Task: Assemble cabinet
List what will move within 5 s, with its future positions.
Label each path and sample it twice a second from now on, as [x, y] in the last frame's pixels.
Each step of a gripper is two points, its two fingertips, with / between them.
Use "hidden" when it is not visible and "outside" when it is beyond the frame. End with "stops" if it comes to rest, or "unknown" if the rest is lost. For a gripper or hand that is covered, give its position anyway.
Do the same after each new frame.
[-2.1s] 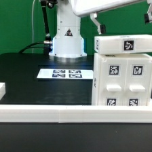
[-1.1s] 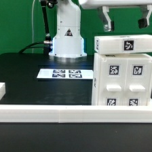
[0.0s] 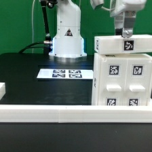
gripper: [125, 34]/[120, 34] [128, 41]/[119, 40] [125, 41]/[119, 41] [121, 41]/[122, 41] [116, 41]/[128, 41] [114, 41]/[136, 42] [112, 41]/[138, 42] [114, 42]/[140, 42] [117, 43]/[137, 41] [121, 43]/[134, 41] [125, 43]/[132, 41]

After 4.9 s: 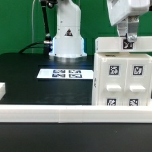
gripper: [124, 43]/[132, 41] [125, 36]/[137, 32] [126, 31]/[142, 24] [119, 30]/[151, 22] [115, 29]/outside [113, 27]/outside [113, 23]/[146, 21] [118, 24]/[137, 26] [124, 29]/[127, 32] [123, 36]/[118, 37] [119, 39]/[115, 40]

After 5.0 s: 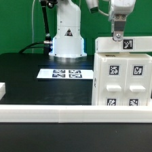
gripper: [119, 39]/[115, 40] [117, 39]/[115, 40] [115, 39]/[118, 40] [111, 39]/[126, 40] [111, 39]/[135, 40] [112, 40]/[138, 41] [119, 42]/[144, 41] [122, 42]/[143, 41] [128, 42]/[141, 40] [138, 42]/[139, 39] [139, 37]/[142, 30]

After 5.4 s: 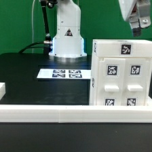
gripper: [139, 35]/[144, 26] [127, 33]/outside [120, 32]/outside [117, 29]/outside [116, 28]/[145, 27] [121, 28]/[134, 29] [121, 30]/[125, 31] [121, 38]/[120, 37] [117, 47]/[118, 44] [116, 47]/[117, 45] [112, 47]/[121, 45]

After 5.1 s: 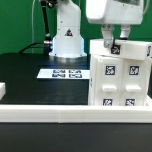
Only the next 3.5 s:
white cabinet top: [121, 49] [123, 50] [124, 50] [124, 49] [124, 49] [124, 48] [125, 47] [123, 48]
white cabinet body with doors: [119, 83] [119, 83] [120, 83] [122, 83] [123, 83] [123, 82] [122, 82] [119, 82]
gripper: [111, 46]/[122, 45] [107, 46]/[128, 46] [109, 45]/[135, 46] [111, 45]/[137, 46] [118, 46]/[139, 46] [121, 46]/[137, 46] [127, 46]/[133, 46] [128, 46]/[133, 47]

